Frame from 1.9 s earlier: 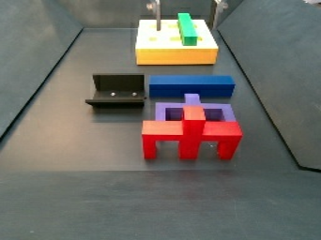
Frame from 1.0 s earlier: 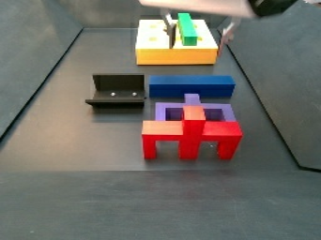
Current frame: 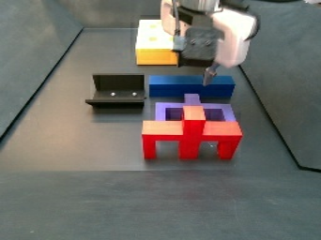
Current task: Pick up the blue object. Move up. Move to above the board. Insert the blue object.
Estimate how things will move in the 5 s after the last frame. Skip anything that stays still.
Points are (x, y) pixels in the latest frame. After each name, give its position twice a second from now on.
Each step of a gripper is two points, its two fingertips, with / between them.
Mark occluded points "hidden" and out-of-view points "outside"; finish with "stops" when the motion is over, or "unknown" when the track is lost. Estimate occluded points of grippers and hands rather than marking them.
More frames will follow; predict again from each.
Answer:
long blue block: (192, 86) (192, 86) (192, 86) (192, 86) (192, 86) (190, 84) (190, 83) (190, 81) (192, 69) (197, 44) hidden
gripper: (180, 66)/(204, 82) (185, 68)/(199, 87) (192, 70)/(198, 89) (194, 71)/(200, 90) (192, 71)/(198, 90) (193, 77)/(195, 85) (192, 76)/(194, 85) (194, 74)/(196, 83) (196, 72)/(199, 81) (200, 38)/(204, 45) outside

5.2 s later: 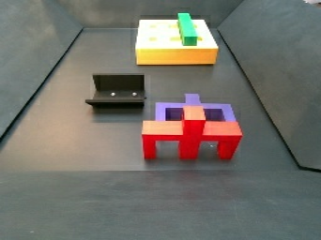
long blue block: hidden hidden hidden hidden hidden hidden hidden hidden (166, 7) (164, 18) (164, 25)
gripper: outside outside outside outside outside outside outside outside outside/(172, 0) (156, 12)/(168, 14) (157, 18)/(168, 19)

